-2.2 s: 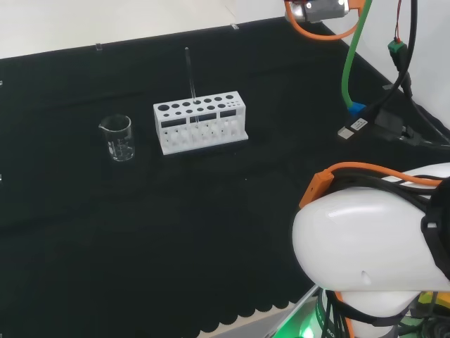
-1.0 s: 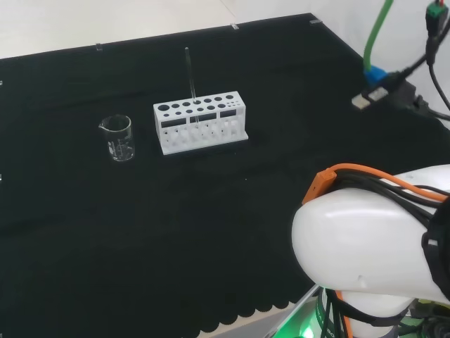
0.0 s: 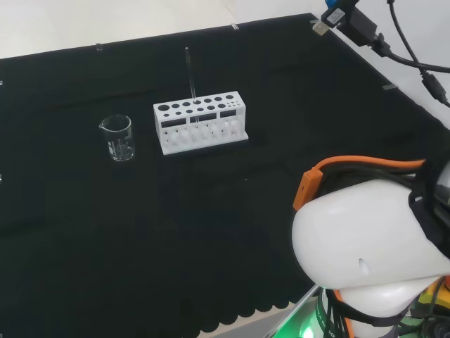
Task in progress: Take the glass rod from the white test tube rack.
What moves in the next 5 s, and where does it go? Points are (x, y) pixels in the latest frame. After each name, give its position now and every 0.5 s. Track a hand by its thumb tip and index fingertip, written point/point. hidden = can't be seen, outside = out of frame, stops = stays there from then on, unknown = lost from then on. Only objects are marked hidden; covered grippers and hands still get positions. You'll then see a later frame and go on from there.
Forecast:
black and white robot hand: outside outside outside outside outside outside outside outside outside (167, 18)/(169, 1) (167, 29)/(169, 8)

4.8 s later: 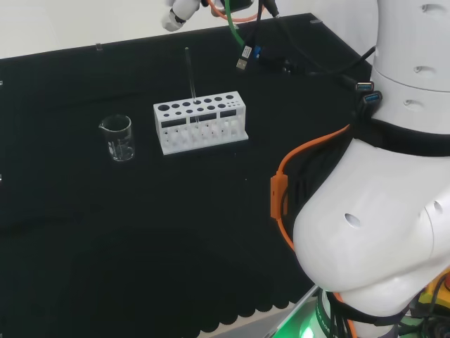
black and white robot hand: (168, 25)/(169, 4) (166, 35)/(168, 15) (167, 42)/(170, 24) (169, 49)/(173, 32) (173, 56)/(176, 41) (174, 66)/(176, 51) (180, 68)/(180, 55) (186, 69)/(182, 58) (190, 68)/(186, 60) (193, 68)/(186, 60) (194, 64)/(187, 56)

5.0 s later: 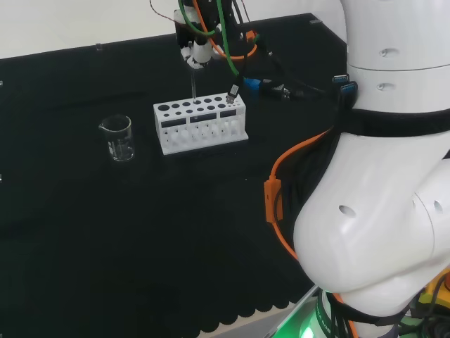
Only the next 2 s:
clear glass rod: (193, 85) (192, 72) (187, 61) (181, 51) (178, 44)
black and white robot hand: (194, 64)/(187, 56) (191, 50)/(184, 42) (187, 38)/(180, 30) (184, 26)/(177, 17) (181, 18)/(174, 10)

